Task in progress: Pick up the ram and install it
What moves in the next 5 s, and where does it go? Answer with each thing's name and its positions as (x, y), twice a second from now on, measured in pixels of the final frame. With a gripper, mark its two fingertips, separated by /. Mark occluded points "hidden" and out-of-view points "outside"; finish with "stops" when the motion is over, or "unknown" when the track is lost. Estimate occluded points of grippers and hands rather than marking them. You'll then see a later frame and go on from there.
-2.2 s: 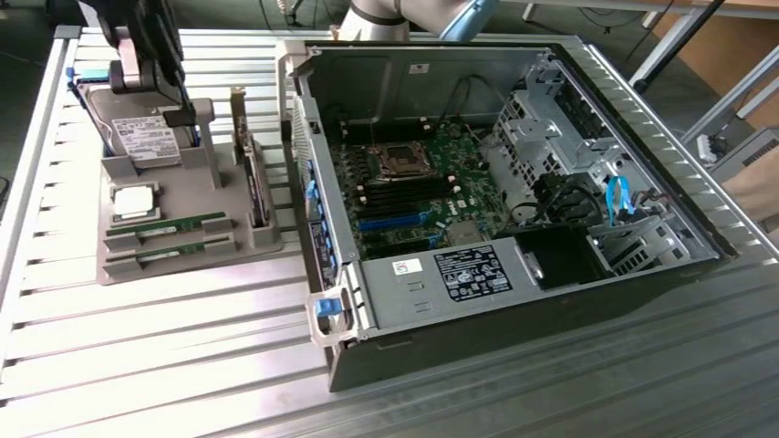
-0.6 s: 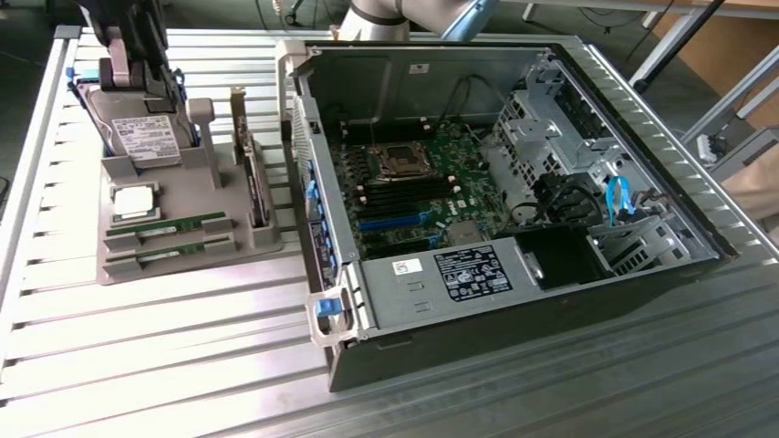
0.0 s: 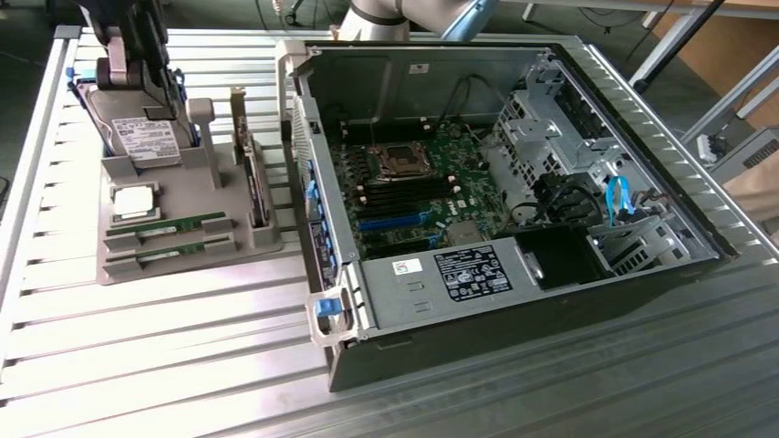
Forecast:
gripper: (161, 119)/(159, 97) (152, 124)/(152, 101) (149, 127)/(149, 104) (153, 128)/(152, 105) (154, 129)/(153, 105) (155, 132)/(154, 109) (157, 141)/(156, 117) (158, 150)/(157, 125) (159, 158)/(158, 133) (161, 165)/(159, 141) (162, 172)/(161, 148)

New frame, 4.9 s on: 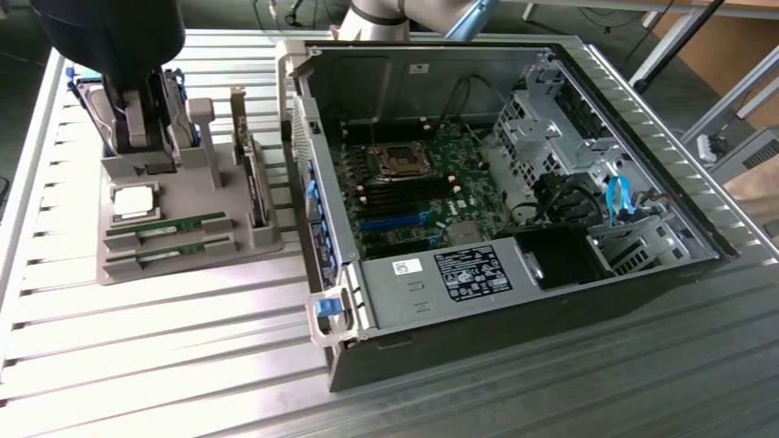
gripper: (162, 172)/(161, 147) (164, 175)/(163, 151) (166, 178)/(164, 154) (169, 182)/(166, 157) (170, 185)/(168, 160) (171, 188)/(169, 163) (172, 191)/(170, 166) (173, 193)/(171, 168) (174, 196)/(172, 172) stops

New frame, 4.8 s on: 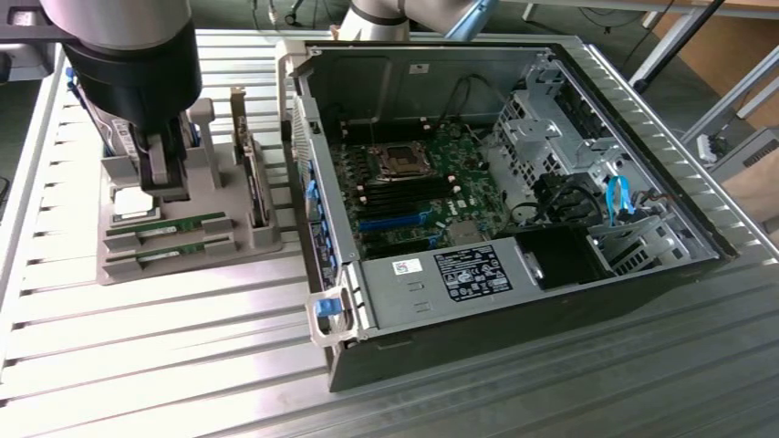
gripper: (177, 200)/(174, 175) (177, 204)/(175, 179) (178, 206)/(176, 182) (179, 209)/(177, 184) (179, 210)/(177, 186) (180, 212)/(177, 188) (181, 215)/(178, 191) (181, 218)/(179, 193) (177, 221)/(174, 197) (173, 224)/(170, 200) (171, 229)/(169, 205)

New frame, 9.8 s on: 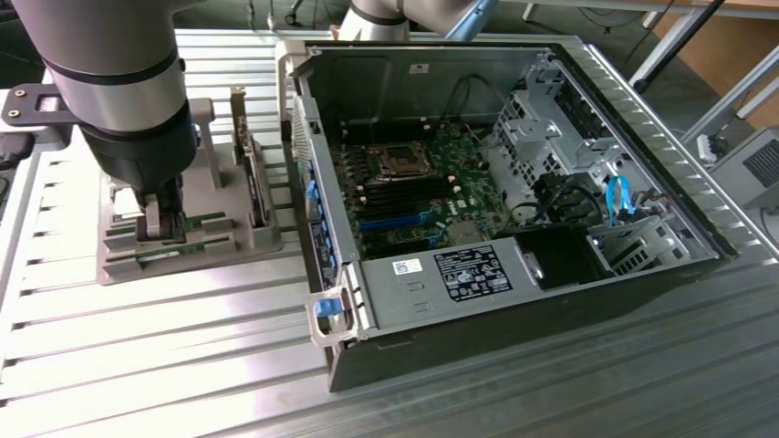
gripper: (174, 243)/(172, 219) (174, 244)/(172, 219) (175, 244)/(172, 220) (175, 245)/(173, 220) (173, 242)/(171, 223) (172, 238)/(171, 227) (173, 238)/(171, 229) (174, 240)/(173, 231) (176, 242)/(175, 233) stops

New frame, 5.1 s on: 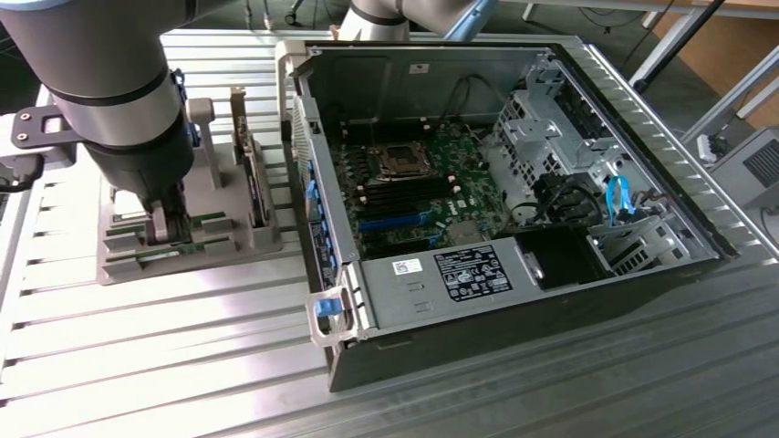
green RAM stick: (168, 252) (168, 252) (168, 252) (168, 252) (168, 252) (167, 250) (167, 248) (166, 246) (164, 243) (160, 238) (156, 230)
gripper: (180, 246)/(179, 237) (179, 248)/(178, 240) (178, 250)/(178, 243) (177, 252)/(177, 246) (177, 254)/(177, 249) (176, 252)/(176, 248) (175, 250)/(175, 246) (174, 248)/(174, 244) (172, 244)/(172, 240) (169, 238)/(169, 234) (166, 231)/(166, 227)

